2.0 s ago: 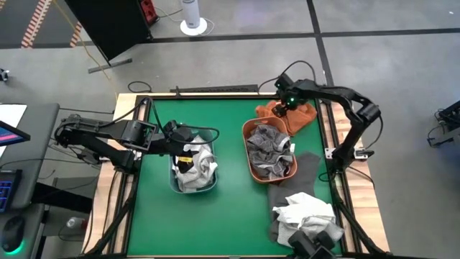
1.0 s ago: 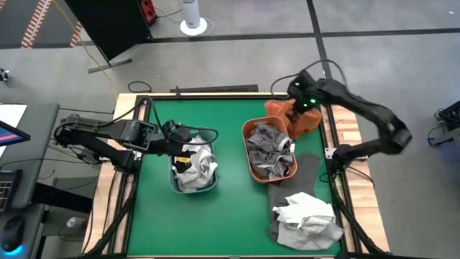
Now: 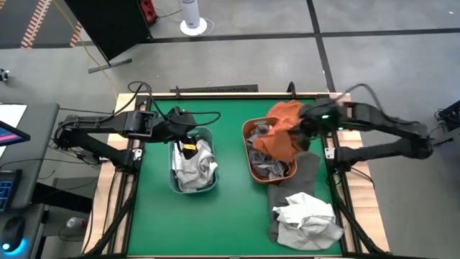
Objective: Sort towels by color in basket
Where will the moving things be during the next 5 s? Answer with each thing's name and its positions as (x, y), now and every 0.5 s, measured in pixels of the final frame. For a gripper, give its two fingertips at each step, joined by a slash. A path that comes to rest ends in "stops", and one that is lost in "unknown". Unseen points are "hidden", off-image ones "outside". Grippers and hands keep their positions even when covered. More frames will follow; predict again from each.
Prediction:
orange towel: (279, 135) (273, 149) stops
robot's left gripper: (199, 127)/(203, 137) (198, 126)/(203, 137) (198, 128)/(203, 138) (199, 128)/(203, 138) (200, 130)/(204, 140) (200, 129)/(204, 139) (200, 128)/(204, 138) (200, 128)/(204, 138) (200, 128)/(204, 138) (197, 129)/(202, 140) (193, 149)/(197, 159)
robot's right gripper: (288, 132)/(288, 132) (268, 151)/(269, 149) (263, 161)/(267, 154) (266, 147)/(271, 136) (271, 145)/(276, 134) (273, 157)/(278, 147) (274, 134)/(281, 123) (278, 155)/(281, 143) (280, 154)/(283, 143) (285, 130)/(291, 120) (296, 117)/(303, 108)

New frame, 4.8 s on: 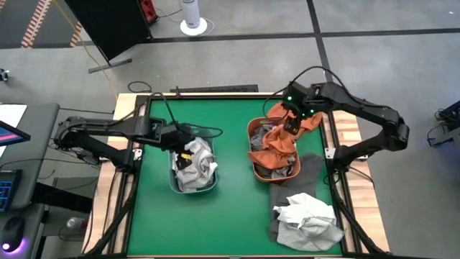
white towel: (305, 210) (305, 210) (305, 210) (305, 211) (299, 201) (261, 167) (213, 134) (213, 139) (213, 145) (203, 140) (164, 127)
light gray towel: (309, 230) (309, 230) (309, 230) (309, 229) (294, 214) (251, 176) (216, 153) (216, 159) (217, 166) (228, 189) (231, 194)
robot's left gripper: (190, 143)/(194, 153) (194, 150)/(198, 159) (194, 141)/(198, 151) (194, 148)/(196, 158) (188, 135)/(190, 145) (198, 127)/(201, 137) (199, 118)/(201, 127) (206, 123)/(207, 133) (208, 129)/(209, 131) (192, 120)/(192, 120) (137, 100)/(137, 100)
robot's right gripper: (288, 121)/(295, 111) (291, 145)/(293, 136) (291, 202)/(288, 188) (287, 222)/(286, 210) (281, 199)/(281, 198) (249, 152)/(249, 151) (221, 130)/(221, 129) (212, 135)/(211, 135) (217, 148)/(216, 145) (238, 166)/(237, 155) (243, 161)/(243, 149)

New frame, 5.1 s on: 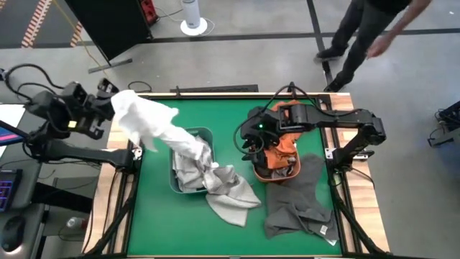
white towel: (155, 124) (177, 140) (193, 155) (191, 153) (191, 153) (194, 155) (192, 156) (198, 161) (201, 164) stops
robot's left gripper: (128, 96)/(128, 96) (174, 113)/(174, 113) (206, 151)/(206, 151) (198, 163)/(198, 163) (197, 161)/(200, 168) (185, 148)/(188, 158) (182, 140)/(185, 150) (196, 150)/(197, 160) (198, 155)/(199, 164) (205, 157)/(203, 166) (200, 157)/(199, 166)
robot's right gripper: (243, 160)/(243, 149) (242, 159)/(243, 147) (259, 142)/(261, 131) (263, 136)/(266, 124) (262, 135)/(264, 123) (262, 134)/(264, 122) (260, 134)/(262, 122) (259, 138)/(262, 126) stops

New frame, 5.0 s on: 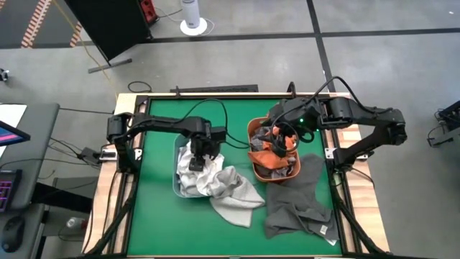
white towel: (201, 166) (199, 164) (198, 164) (198, 164) (198, 164) (198, 164) (198, 162) (197, 160) (195, 159) stops
robot's left gripper: (200, 157)/(199, 166) (194, 151)/(192, 161) (194, 134)/(193, 145) (198, 144)/(195, 152) (195, 150)/(194, 154) (187, 139)/(186, 144) (212, 165)/(211, 170) (202, 173)/(202, 177) (200, 165)/(200, 170) (215, 170)/(214, 177) (227, 183)/(223, 194)
robot's right gripper: (259, 139)/(262, 126) (259, 138)/(262, 125) (257, 138)/(260, 125) (257, 140)/(260, 127) (257, 139)/(260, 126) (257, 139)/(260, 126) (260, 136)/(263, 123) (261, 136)/(264, 123) (261, 136)/(264, 123) (273, 124)/(277, 111) (276, 116)/(281, 104)

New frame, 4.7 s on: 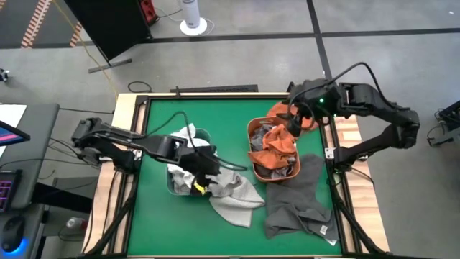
light gray towel: (236, 196) (236, 197) (236, 197) (236, 197) (236, 197) (236, 197) (236, 197) (236, 197) (233, 188) (205, 154) (177, 126)
robot's left gripper: (220, 175)/(218, 183) (230, 182)/(227, 193) (229, 186)/(228, 197) (235, 190)/(234, 190) (237, 185)/(237, 186) (240, 180)/(239, 192) (236, 180)/(235, 189) (237, 183)/(237, 183) (237, 171)/(237, 171) (198, 126)/(198, 126) (159, 95)/(159, 95)

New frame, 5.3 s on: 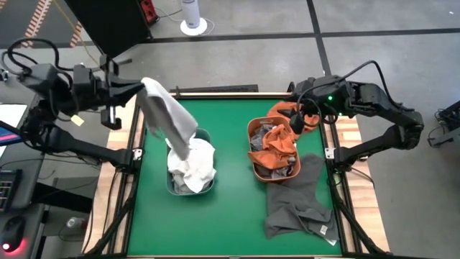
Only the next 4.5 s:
white towel: (191, 160) (191, 160) (191, 160) (192, 160) (193, 160) (193, 160) (193, 162) (195, 166) stops
light gray towel: (169, 117) (182, 131) (192, 144) (183, 151) (181, 167) (181, 169) (184, 171) stops
robot's left gripper: (147, 84)/(147, 84) (180, 103)/(180, 103) (191, 125)/(191, 125) (166, 136)/(166, 136) (186, 148)/(186, 148) (189, 153)/(189, 153) (187, 160)/(188, 161) (195, 157)/(197, 164) (198, 148)/(201, 155) (185, 161)/(185, 169)

